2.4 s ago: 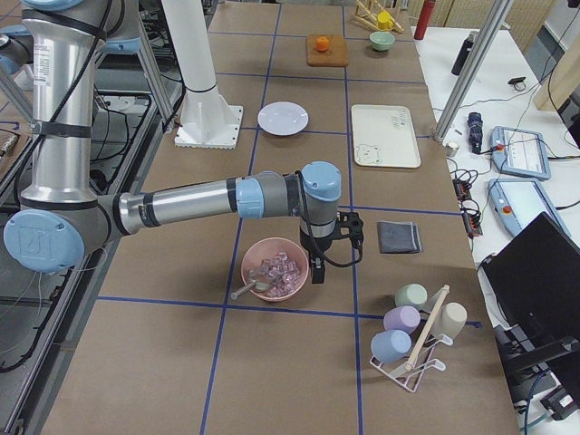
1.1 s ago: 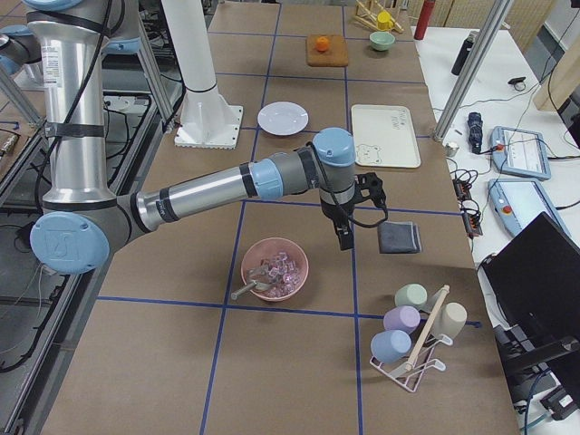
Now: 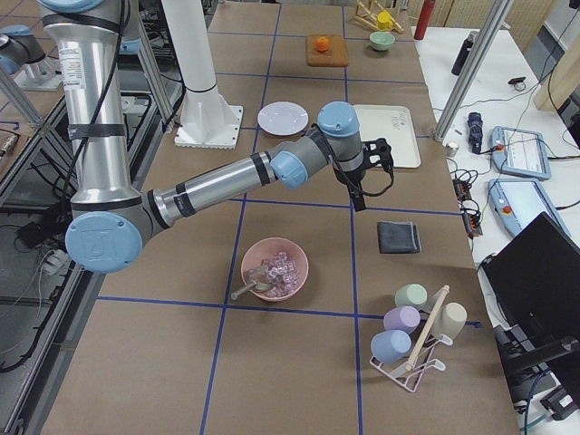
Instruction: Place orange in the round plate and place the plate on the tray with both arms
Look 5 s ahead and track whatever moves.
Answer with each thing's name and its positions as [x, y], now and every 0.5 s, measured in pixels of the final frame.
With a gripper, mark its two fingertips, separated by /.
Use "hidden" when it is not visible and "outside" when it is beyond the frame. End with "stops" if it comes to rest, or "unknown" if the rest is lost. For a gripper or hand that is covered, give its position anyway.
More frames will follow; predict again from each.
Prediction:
orange: [322, 43] [322, 43] [322, 43] [322, 43] [322, 43] [324, 42] [326, 39] [329, 38] [326, 56] [318, 74] [303, 91]
robot's left gripper: outside [335, 11]/[332, 17] [324, 30]/[321, 37] [322, 40]/[319, 48] [323, 41]/[320, 49] [323, 41]/[321, 49] [324, 41]/[321, 47] [329, 35]/[328, 40] [327, 53]/[328, 58] [309, 84]/[312, 91] [286, 109]/[288, 118]
robot's right gripper: [354, 187]/[362, 214] [341, 162]/[343, 185] [332, 154]/[332, 176] [331, 155]/[332, 177] [332, 155]/[332, 177] [332, 156]/[333, 178] [333, 156]/[333, 178] [333, 154]/[333, 176] [333, 134]/[330, 156] [330, 118]/[323, 140] [323, 113]/[316, 135]

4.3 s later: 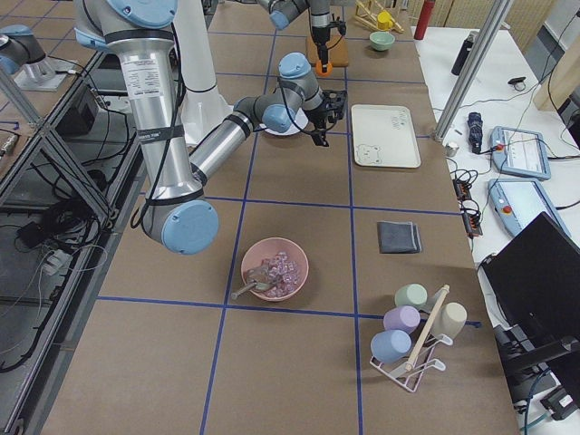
orange: [324, 67] [308, 85] [293, 102] [280, 118] [279, 118] [279, 118] [279, 118] [279, 118] [279, 118] [280, 118] [284, 116]
robot's left gripper: [319, 72]/[321, 78] [293, 103]/[296, 112] [280, 113]/[281, 122] [282, 109]/[283, 121] [304, 84]/[305, 94] [336, 40]/[334, 50] [347, 3]/[341, 11] outside outside stops
robot's right gripper: [332, 122]/[326, 144] [325, 114]/[318, 136] [321, 112]/[315, 134] [317, 113]/[311, 134] [308, 109]/[301, 130] [289, 108]/[281, 128] [280, 115]/[272, 133] [276, 120]/[268, 136] [275, 121]/[267, 136] stops

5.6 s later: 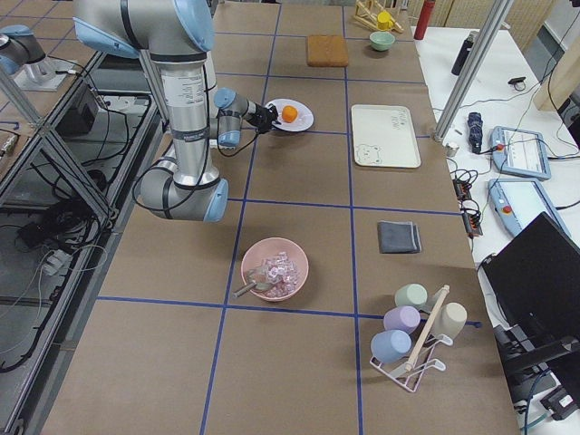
orange: [289, 113] [304, 110] [332, 109] [363, 109] [387, 111] [392, 118] [398, 125] stops
white round plate: [288, 115] [297, 109] [324, 107] [355, 107] [379, 108] [384, 116] [388, 123] stops
robot's right gripper: [281, 124]/[279, 128] [289, 118]/[288, 120] [305, 111]/[304, 112] [337, 105]/[336, 106] [370, 113]/[369, 115] [383, 122]/[382, 123] [381, 127]/[379, 129] [374, 121]/[366, 138] [378, 142]/[376, 160] [387, 188]/[394, 212] [370, 247]/[381, 277]

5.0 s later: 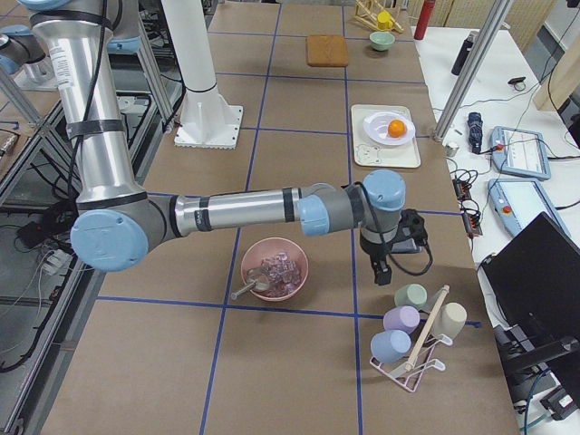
robot's right gripper: [368, 252]/[378, 281] [316, 294]/[319, 327] [307, 296]/[310, 330] [319, 289]/[323, 322] [337, 270]/[342, 303] [335, 270]/[340, 302] [330, 272]/[335, 304] [324, 273]/[328, 305] stops

